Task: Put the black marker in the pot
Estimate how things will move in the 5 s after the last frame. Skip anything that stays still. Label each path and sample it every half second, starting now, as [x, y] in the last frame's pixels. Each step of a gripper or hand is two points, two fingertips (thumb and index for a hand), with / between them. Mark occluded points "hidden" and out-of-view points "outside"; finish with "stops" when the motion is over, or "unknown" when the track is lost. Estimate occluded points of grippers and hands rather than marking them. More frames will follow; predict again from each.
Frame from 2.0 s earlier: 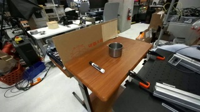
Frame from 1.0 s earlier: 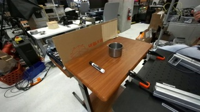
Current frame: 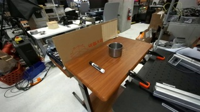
operator's hand: outside outside [198, 1]/[191, 3] [194, 7]/[187, 11] [190, 13]/[182, 18] [186, 20]/[178, 25] [184, 25]/[177, 29] [183, 27]/[176, 30] [182, 29]/[175, 31] [182, 31]/[174, 32] [184, 27]/[176, 28]
gripper: outside outside outside/[142, 5] [137, 12]/[130, 19] [124, 26]/[116, 33] [113, 40]/[105, 49] [106, 51]/[98, 60] [103, 56]/[94, 65] [101, 61]/[92, 70] [99, 63]/[92, 70] [98, 64]/[95, 67]

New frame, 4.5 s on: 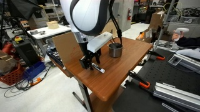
black and white marker: [97, 67] [97, 66] [97, 65] [97, 60] [103, 48] [110, 39] [113, 35] [115, 34] [114, 36] [112, 38] [113, 43]
operator's hand: [182, 31]/[174, 32] [184, 27]/[176, 28] [187, 23]/[178, 24] [192, 17]/[183, 18] [197, 13]/[189, 13] [197, 12]/[191, 12] [194, 14]/[190, 14] [192, 18]/[189, 17] [190, 21]/[188, 19] [189, 23]/[188, 21] [188, 26]/[188, 23]
gripper: [99, 63]/[92, 70] [98, 64]/[95, 67] [97, 64]/[95, 67] [94, 59]/[91, 61] [99, 46]/[97, 48] [109, 34]/[107, 36] [111, 30]/[109, 32] [110, 31]/[108, 33] [112, 36]/[110, 38] [109, 34]/[106, 36] [110, 40]/[108, 42]

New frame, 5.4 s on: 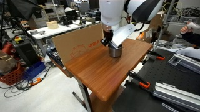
operator's hand: [188, 26]/[187, 22] [188, 26]/[187, 22] [190, 23]/[190, 19] [192, 19]/[192, 15] [194, 16]/[195, 11] outside outside outside outside outside outside
gripper: [110, 42]/[108, 44] [113, 39]/[106, 45] [113, 37]/[104, 45] [110, 30]/[100, 38] [112, 27]/[101, 34] stops

